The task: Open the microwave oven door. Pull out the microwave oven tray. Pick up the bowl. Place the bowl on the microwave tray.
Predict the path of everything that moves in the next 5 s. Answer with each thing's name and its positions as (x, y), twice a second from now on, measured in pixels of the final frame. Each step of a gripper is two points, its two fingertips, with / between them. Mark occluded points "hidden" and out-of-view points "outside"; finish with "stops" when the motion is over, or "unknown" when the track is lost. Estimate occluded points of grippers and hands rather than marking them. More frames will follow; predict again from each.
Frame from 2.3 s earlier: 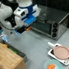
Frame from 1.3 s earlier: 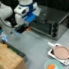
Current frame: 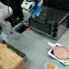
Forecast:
glass oven door: (40, 26) (40, 26) (40, 26) (40, 26) (40, 26) (39, 26) (39, 27) (38, 28) (36, 29) (35, 31) (35, 34)
gripper: (32, 18)/(38, 11) (35, 16)/(40, 9) (38, 16)/(43, 9) (39, 16)/(44, 10) (39, 18)/(44, 12) (40, 20)/(44, 13) (38, 22)/(43, 15) (34, 27)/(38, 20) (33, 29)/(37, 21) (33, 33)/(35, 25) (30, 38)/(32, 30)

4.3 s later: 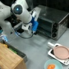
glass oven door: (36, 30) (35, 33) (34, 36) (34, 37) stops
gripper: (33, 30)/(37, 23) (31, 37)/(33, 29) (30, 38)/(32, 29) (29, 36)/(31, 27) (31, 35)/(31, 26) (34, 33)/(32, 25) (36, 32)/(34, 24) (38, 30)/(35, 23) (40, 31)/(36, 24) (42, 29)/(38, 23) (43, 28)/(39, 22)

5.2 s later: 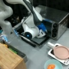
metal oven tray: (44, 25) (44, 25) (44, 25) (44, 25) (44, 25) (43, 25) (42, 26) (42, 27) (41, 27) (41, 28) (41, 29)
gripper: (43, 28)/(39, 22) (43, 28)/(39, 22) (42, 26)/(41, 24) (42, 26)/(41, 25) (42, 26)/(41, 25) (41, 27)/(40, 26) (39, 29)/(38, 27) (39, 29)/(38, 27) (38, 30)/(37, 28) (36, 31)/(35, 30) (36, 32)/(35, 29)

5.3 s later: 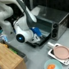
gripper: (38, 33)/(35, 27) (38, 33)/(35, 26) (39, 36)/(36, 28) (39, 38)/(38, 30) (37, 34)/(39, 27) (34, 32)/(38, 26) (35, 34)/(38, 27) (36, 36)/(40, 28) (36, 37)/(42, 30) (41, 39)/(47, 32) (44, 43)/(50, 36)

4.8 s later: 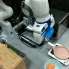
gripper: (44, 41)/(50, 34) (42, 47)/(49, 39) (44, 52)/(50, 43) (45, 59)/(51, 49) (46, 65)/(52, 55) outside/(54, 61) outside/(53, 67) outside outside outside outside

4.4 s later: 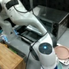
teal bowl with orange food: (53, 67) (54, 67) (55, 67) (55, 67) (54, 62) (52, 58) (47, 47) (43, 38) (41, 33) (39, 30) (39, 29)
gripper: outside outside outside outside outside (48, 65)/(48, 65) (43, 54)/(43, 54) (38, 43)/(38, 43) (36, 39)/(36, 38) (34, 35)/(35, 35) (34, 34)/(34, 33)

